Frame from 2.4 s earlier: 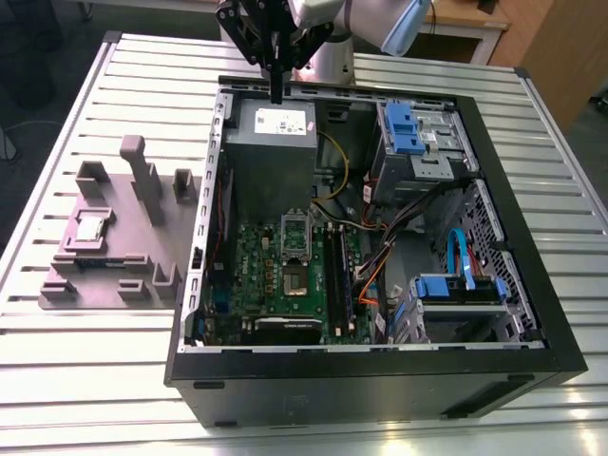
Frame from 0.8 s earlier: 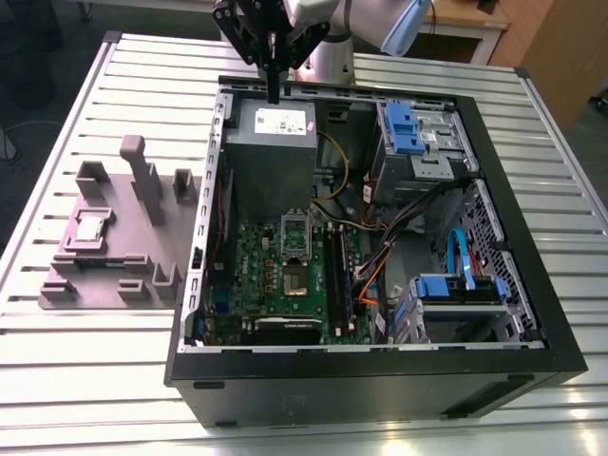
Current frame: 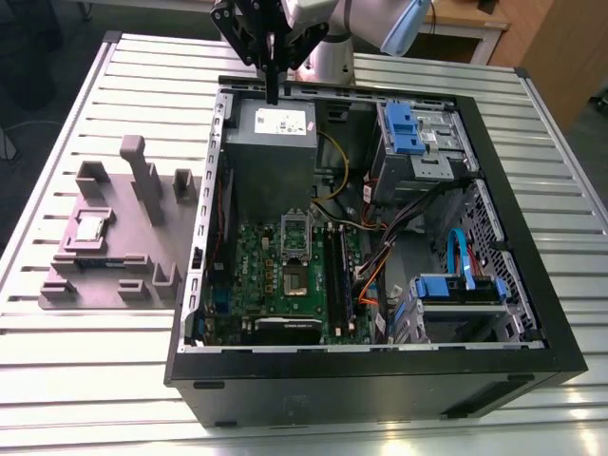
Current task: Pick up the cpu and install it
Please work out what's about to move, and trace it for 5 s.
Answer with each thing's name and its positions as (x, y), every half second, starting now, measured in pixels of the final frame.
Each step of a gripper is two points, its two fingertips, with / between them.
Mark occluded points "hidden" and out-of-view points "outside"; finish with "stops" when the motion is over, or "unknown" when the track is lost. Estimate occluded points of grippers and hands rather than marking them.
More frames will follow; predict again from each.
black robot gripper: (269, 104)/(275, 104) (266, 105)/(272, 105) (264, 107)/(270, 107) (263, 107)/(268, 107) (262, 108)/(267, 108) (260, 110)/(266, 110) (259, 111)/(264, 111) (257, 112)/(263, 112) (256, 113)/(261, 113) (252, 113)/(257, 113) (248, 113)/(254, 113)

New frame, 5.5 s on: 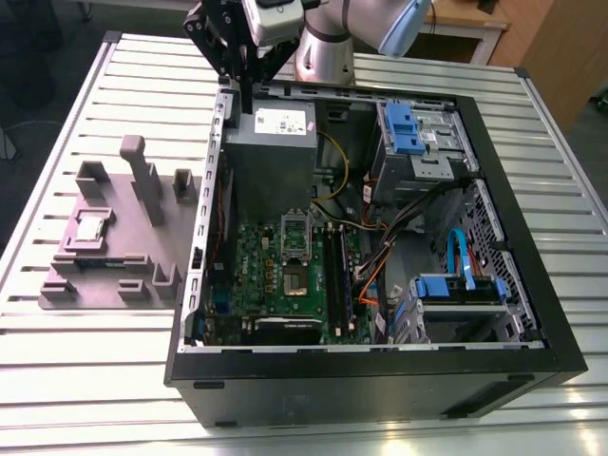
black robot gripper: (244, 113)/(250, 113) (242, 113)/(248, 113) (240, 113)/(245, 113) (238, 113)/(243, 113) (236, 113)/(241, 113) (234, 113)/(240, 113) (233, 113)/(239, 113) stops

